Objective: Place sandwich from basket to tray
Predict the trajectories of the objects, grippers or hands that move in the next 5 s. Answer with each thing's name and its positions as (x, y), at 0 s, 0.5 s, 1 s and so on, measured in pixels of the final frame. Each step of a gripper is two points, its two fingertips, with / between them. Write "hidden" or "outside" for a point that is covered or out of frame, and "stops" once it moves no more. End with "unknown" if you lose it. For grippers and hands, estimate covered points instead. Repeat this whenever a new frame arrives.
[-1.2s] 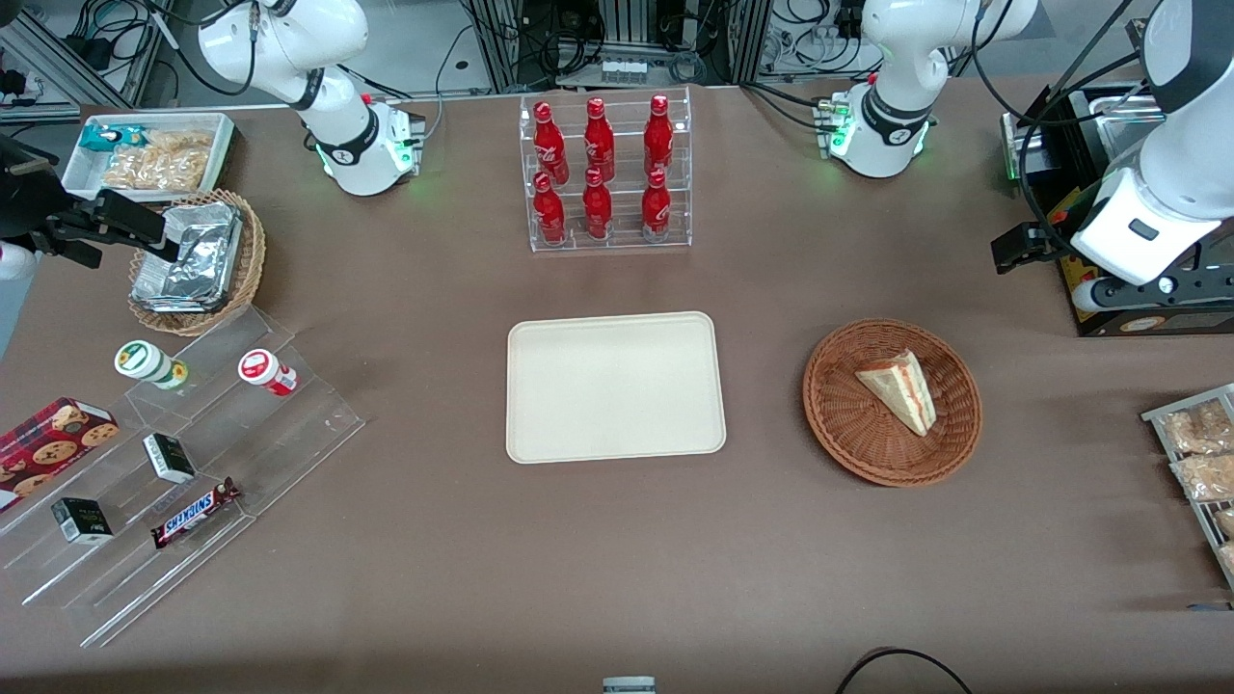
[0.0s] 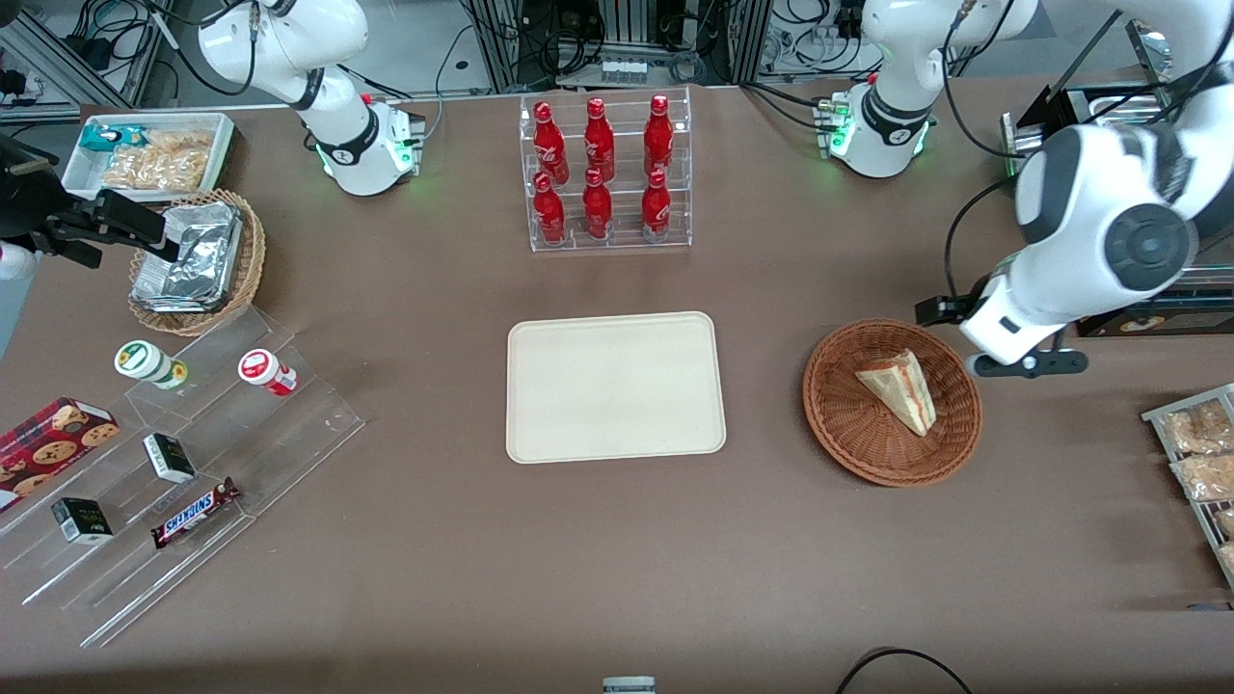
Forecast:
triangular sandwich: (898, 389) (898, 389) (898, 389) (898, 389) (898, 389) (905, 385) (887, 378) (806, 383) (706, 386) (645, 381) (627, 380)
gripper: (927, 320)/(990, 316) (905, 347)/(960, 334) (909, 380)/(943, 342) (899, 396)/(923, 354) (887, 394)/(912, 353) (897, 379)/(909, 363) (904, 367)/(915, 359) (803, 359)/(811, 356) (703, 363)/(711, 362) (629, 353)/(637, 352) (619, 359)/(627, 358)

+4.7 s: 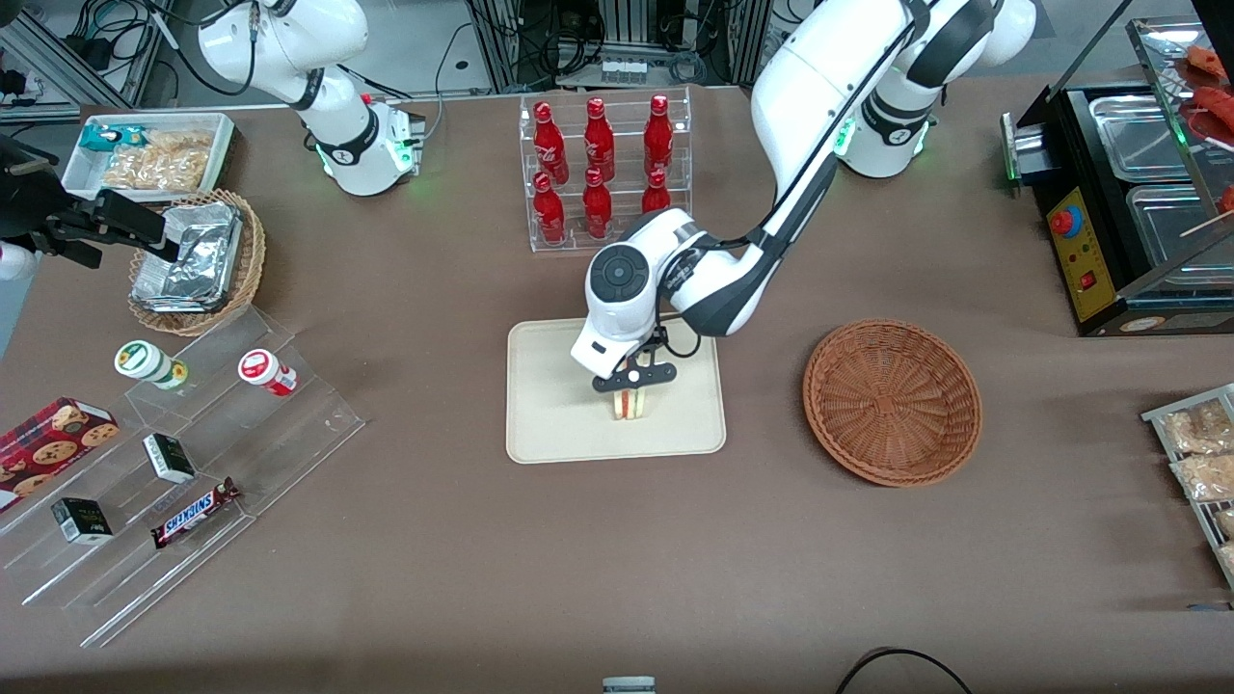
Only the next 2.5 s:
gripper: (624, 358)/(632, 356) (612, 362)/(631, 358) (606, 381)/(657, 369) (658, 384)/(712, 375) (777, 378)/(836, 380) (894, 323)/(959, 330)

